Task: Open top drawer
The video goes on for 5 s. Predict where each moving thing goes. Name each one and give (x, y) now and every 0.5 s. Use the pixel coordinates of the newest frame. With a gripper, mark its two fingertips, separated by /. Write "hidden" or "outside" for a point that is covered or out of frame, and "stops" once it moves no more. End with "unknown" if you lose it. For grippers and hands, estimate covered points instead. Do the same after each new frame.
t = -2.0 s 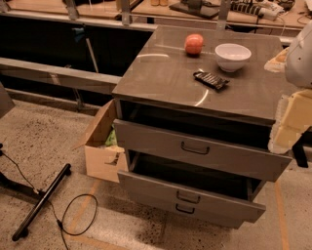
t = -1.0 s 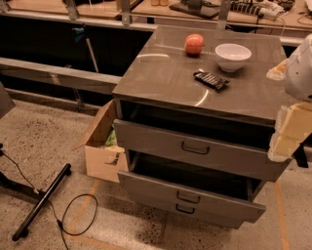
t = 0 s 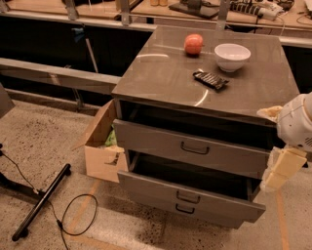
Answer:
grey top drawer: (200, 140) (200, 140) (200, 140) (200, 140) (200, 140) (200, 140) (200, 140) (199, 143) (197, 152) (195, 161) (195, 163)
robot gripper: (257, 113)/(264, 188) (253, 120)/(258, 193) (249, 128)/(252, 198) (244, 136)/(245, 201) (239, 139)/(241, 199) (237, 138)/(238, 195) (237, 135)/(238, 189) (236, 145)/(238, 187) (239, 164)/(240, 186) (243, 176)/(244, 183) (247, 173)/(248, 178)

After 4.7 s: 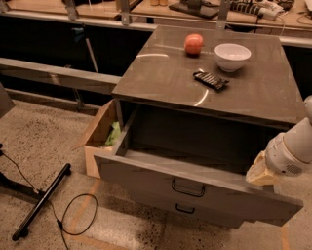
grey top drawer: (195, 163) (195, 163) (195, 163) (195, 163) (195, 163) (195, 163) (195, 164) (195, 165) (194, 169) (192, 176) (191, 180)
robot gripper: (246, 176)/(247, 180) (247, 171)/(248, 177) (246, 169)/(246, 175) (243, 168)/(243, 173) (240, 166)/(240, 170) (238, 174)/(239, 178) (237, 180)/(238, 184) (236, 184)/(238, 188) (237, 192)/(239, 196) (238, 205)/(241, 209) (239, 211)/(241, 216)

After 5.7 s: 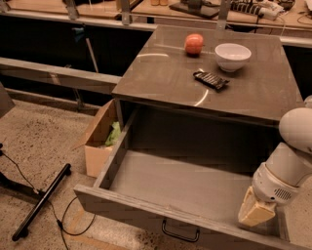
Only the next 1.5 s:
robot gripper: (239, 216)/(241, 222) (253, 199)/(255, 204) (267, 181)/(269, 186) (276, 169)/(278, 174)

